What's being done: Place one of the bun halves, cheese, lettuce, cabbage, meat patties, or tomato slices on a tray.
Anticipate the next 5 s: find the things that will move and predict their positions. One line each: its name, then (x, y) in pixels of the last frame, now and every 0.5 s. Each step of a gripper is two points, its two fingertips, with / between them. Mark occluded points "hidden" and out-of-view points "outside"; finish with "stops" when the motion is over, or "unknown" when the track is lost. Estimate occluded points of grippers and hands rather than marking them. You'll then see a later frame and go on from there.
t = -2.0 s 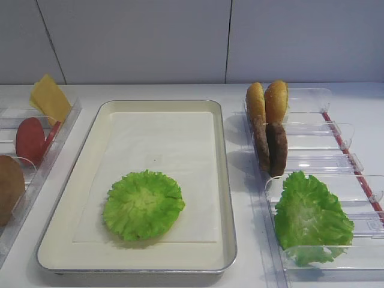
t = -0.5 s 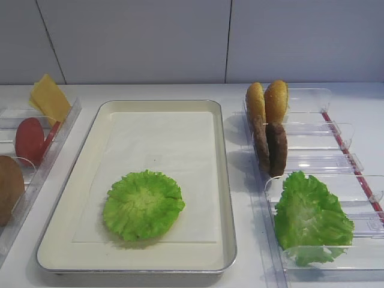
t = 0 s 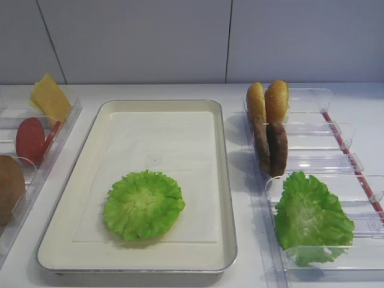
red tomato slice: (48, 143) (48, 143) (48, 143) (48, 143) (48, 143) (48, 143) (48, 143) (47, 144) (46, 144) (41, 143) (47, 128)
robot's left gripper: outside outside (10, 105)/(33, 119) (35, 121)/(61, 129) (42, 117)/(67, 125) (44, 122)/(67, 130) (44, 127)/(66, 135) (44, 128)/(63, 135) (50, 131)/(55, 133) (47, 132)/(51, 133) (44, 110)/(48, 112)

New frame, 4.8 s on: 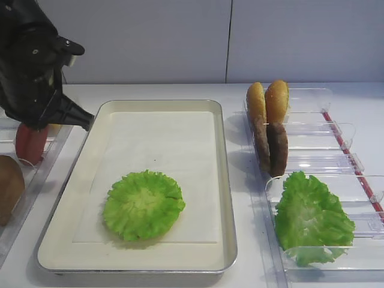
red tomato slice: (38, 142) (57, 113) (101, 122) (132, 143) (133, 151) (135, 160) (138, 171) (142, 183) (143, 184) (146, 184) (145, 187)
robot's left gripper: (38, 127)/(42, 128) (61, 97)/(65, 98) (102, 107)/(106, 108) (131, 125)/(135, 125) (117, 141)/(120, 139) (122, 146)/(124, 144) (129, 159)/(131, 157) (131, 171)/(133, 169) (131, 167)/(133, 165) (134, 168)/(136, 166) (134, 173)/(136, 171)

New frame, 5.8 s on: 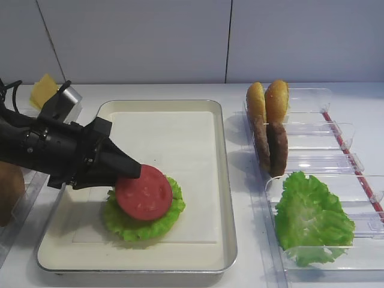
robot's left gripper: (131, 180)/(140, 172) (125, 184)/(147, 167) (118, 172)/(141, 161) (102, 135)/(128, 128) (12, 72)/(50, 76) outside outside outside outside stops

